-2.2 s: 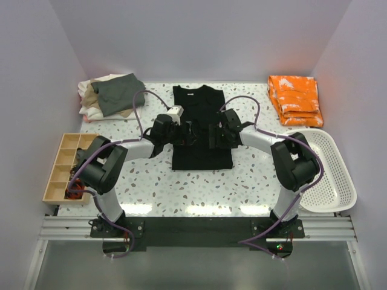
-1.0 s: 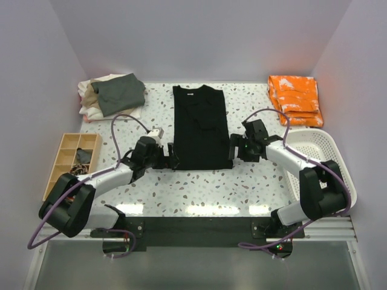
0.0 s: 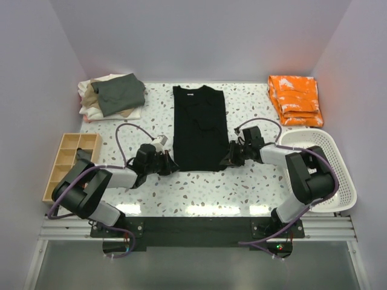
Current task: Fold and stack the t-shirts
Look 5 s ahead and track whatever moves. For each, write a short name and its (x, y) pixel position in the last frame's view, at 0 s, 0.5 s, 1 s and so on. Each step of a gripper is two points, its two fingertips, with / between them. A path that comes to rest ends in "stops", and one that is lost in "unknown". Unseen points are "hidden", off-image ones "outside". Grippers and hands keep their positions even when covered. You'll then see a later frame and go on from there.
black t-shirt: (201, 129) (204, 141) (205, 140) (205, 136) (205, 133) (204, 130) (204, 130) (204, 130) (202, 123) (198, 120) (197, 120)
robot's left gripper: (179, 168)/(179, 168) (180, 174)/(180, 174) (180, 172)/(180, 172) (185, 142)/(185, 142) (185, 115)/(185, 115) (166, 112)/(182, 110) (182, 106)/(194, 106) (189, 120)/(199, 118) (183, 112)/(194, 110) (176, 109)/(187, 108) (173, 108)/(185, 106)
robot's right gripper: (220, 164)/(221, 165) (225, 174)/(225, 174) (230, 172)/(231, 172) (226, 147)/(226, 147) (220, 121)/(221, 121) (225, 107)/(235, 108) (220, 105)/(229, 106) (214, 122)/(223, 124) (215, 114)/(223, 116) (226, 108)/(235, 111) (224, 102)/(232, 105)

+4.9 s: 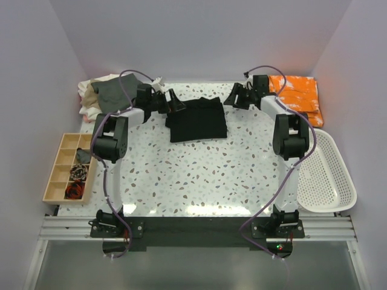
black t-shirt: (197, 120) (197, 120) (197, 119) (196, 118) (193, 117) (192, 117) (192, 120) (195, 125) (196, 127) (197, 127) (201, 128)
robot's left gripper: (174, 108)/(185, 106) (163, 104)/(177, 102) (172, 103)/(177, 102) (176, 102)/(176, 102) (161, 101)/(174, 98) (163, 104)/(176, 102) (168, 107)/(176, 105) (174, 111)/(174, 111) (169, 111)/(180, 109) (166, 124)/(179, 122) (180, 129)/(183, 129)
robot's right gripper: (224, 103)/(233, 106) (213, 97)/(221, 98) (213, 101)/(214, 102) (215, 100)/(217, 100) (226, 94)/(233, 97) (215, 101)/(221, 104) (208, 112)/(214, 113) (216, 118)/(218, 118) (220, 115)/(229, 117) (222, 119)/(230, 121) (218, 126)/(226, 128)

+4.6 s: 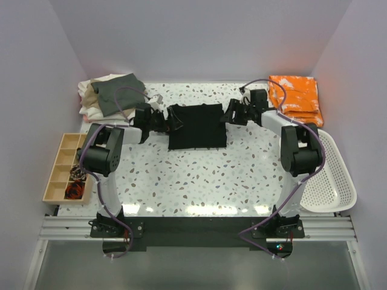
black t-shirt: (197, 127) (203, 129) (202, 129) (202, 129) (202, 129) (202, 129) (202, 129) (205, 128) (206, 130) (206, 130) (213, 130)
robot's left gripper: (169, 125)/(182, 124) (182, 131)/(182, 131) (173, 128)/(186, 126) (168, 140)/(183, 139) (173, 137)/(188, 135) (169, 135)/(186, 133) (182, 134)/(193, 132) (185, 134)/(191, 133) (169, 133)/(185, 131) (170, 132)/(187, 131) (190, 126)/(202, 125)
robot's right gripper: (221, 120)/(230, 122) (217, 126)/(225, 128) (214, 128)/(222, 129) (219, 124)/(229, 126) (219, 125)/(228, 127) (219, 126)/(228, 128) (218, 128)/(227, 130) (217, 128)/(225, 129) (223, 121)/(233, 122) (230, 114)/(241, 115) (230, 114)/(242, 114)

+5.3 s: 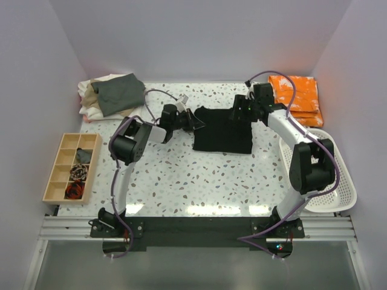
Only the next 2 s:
black t-shirt: (223, 130) (210, 120) (146, 84) (126, 85) (123, 91)
robot's left gripper: (205, 125)/(205, 125) (201, 112)/(201, 112) (145, 62)/(145, 62) (86, 74)/(107, 75) (93, 61)/(116, 60)

